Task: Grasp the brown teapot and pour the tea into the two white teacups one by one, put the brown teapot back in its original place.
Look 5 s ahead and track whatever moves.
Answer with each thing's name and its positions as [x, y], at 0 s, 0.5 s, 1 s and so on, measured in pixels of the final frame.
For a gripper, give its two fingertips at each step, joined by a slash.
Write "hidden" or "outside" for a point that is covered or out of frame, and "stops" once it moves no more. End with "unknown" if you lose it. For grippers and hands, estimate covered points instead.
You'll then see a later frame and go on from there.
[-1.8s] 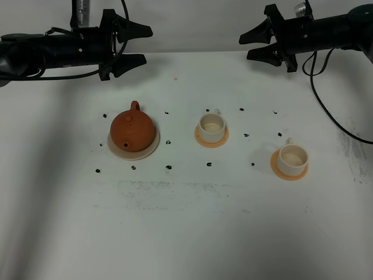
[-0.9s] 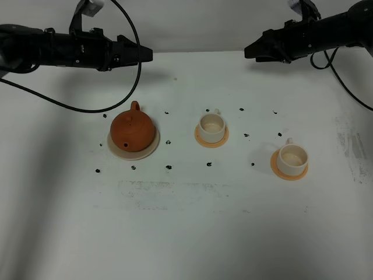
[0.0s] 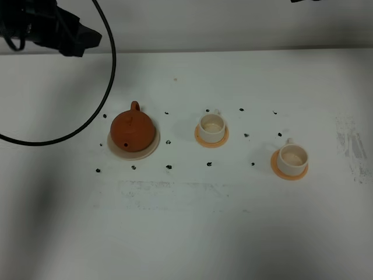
left gripper: [83, 50]/[101, 38] [73, 64]/[83, 46] [66, 76]/[71, 55] [68, 81]/[73, 60] [68, 82]/[73, 61] [68, 82]/[73, 61] [68, 82]/[73, 60] [70, 76]/[73, 56] [84, 57]/[87, 47] [113, 55]/[111, 48] [146, 70]/[138, 58]

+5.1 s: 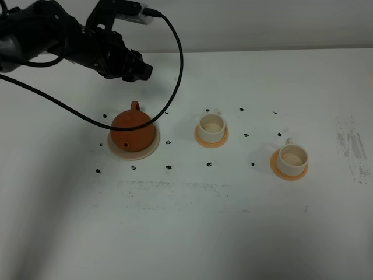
left gripper: [151, 72]/[142, 60] [159, 91]/[150, 79] [158, 100]/[148, 87] [153, 104]/[144, 91] [148, 106]/[139, 92] [144, 106]/[136, 91] [141, 106]/[133, 90] [137, 109]/[131, 92] [134, 111]/[129, 94] [131, 113]/[127, 94] [130, 110]/[126, 92]

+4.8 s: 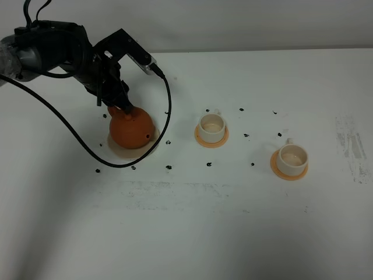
left gripper: [131, 110]/[127, 92] [129, 109]/[124, 92] [127, 109]/[120, 93] [124, 108]/[117, 94] [120, 111]/[112, 98] [116, 112]/[108, 105] [113, 114]/[103, 114] [110, 115]/[99, 124] [110, 116]/[100, 127] [112, 116]/[101, 128] [109, 117]/[98, 131]

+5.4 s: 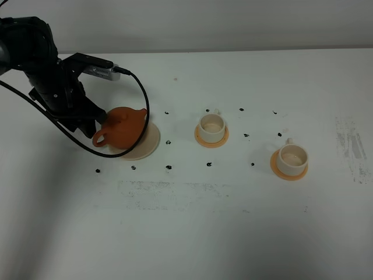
brown clay teapot: [122, 128] [122, 128] [122, 128] [122, 128] [122, 128] [122, 128] [123, 128] [124, 129] [125, 128] [133, 114] [164, 95]
left gripper: [104, 120]/[92, 135] [85, 116]/[76, 125] [95, 131]/[94, 114] [103, 146]/[104, 123] [109, 148]/[109, 125] [114, 149]/[113, 126] [116, 151]/[114, 128] [115, 153]/[110, 129] [116, 153]/[110, 129] [123, 141]/[118, 116] [152, 122]/[147, 97]

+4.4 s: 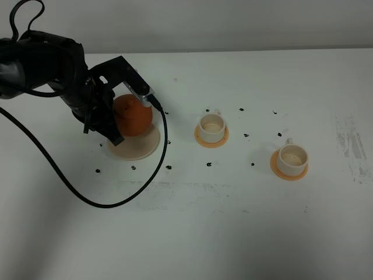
brown clay teapot: [129, 116] [160, 97] [179, 88] [179, 92] [180, 96] [182, 98] [183, 99] [185, 99] [188, 97] stops
left gripper: [119, 143]/[115, 118] [149, 125]/[144, 99] [162, 115]/[160, 89] [152, 117]/[157, 92] [142, 120]/[155, 95] [141, 119]/[157, 94] [139, 118]/[159, 93] [139, 116]/[162, 89] [139, 113]/[167, 85] [138, 110]/[167, 82] [137, 107]/[168, 81]

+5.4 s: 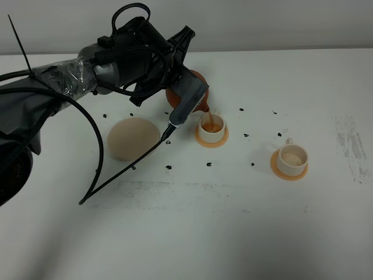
brown clay teapot: [186, 92] [186, 92] [188, 91] [190, 91] [191, 92] [193, 91] [196, 90] [196, 90] [197, 90] [195, 91] [191, 92]
left gripper: [135, 103]/[168, 76] [134, 102]/[168, 75] [136, 100]/[171, 73] [137, 99]/[173, 73] [139, 100]/[175, 74] [140, 97]/[177, 71] [143, 96]/[181, 70] [143, 96]/[181, 70] [143, 96]/[181, 70] [143, 100]/[177, 74] [143, 110]/[168, 82]

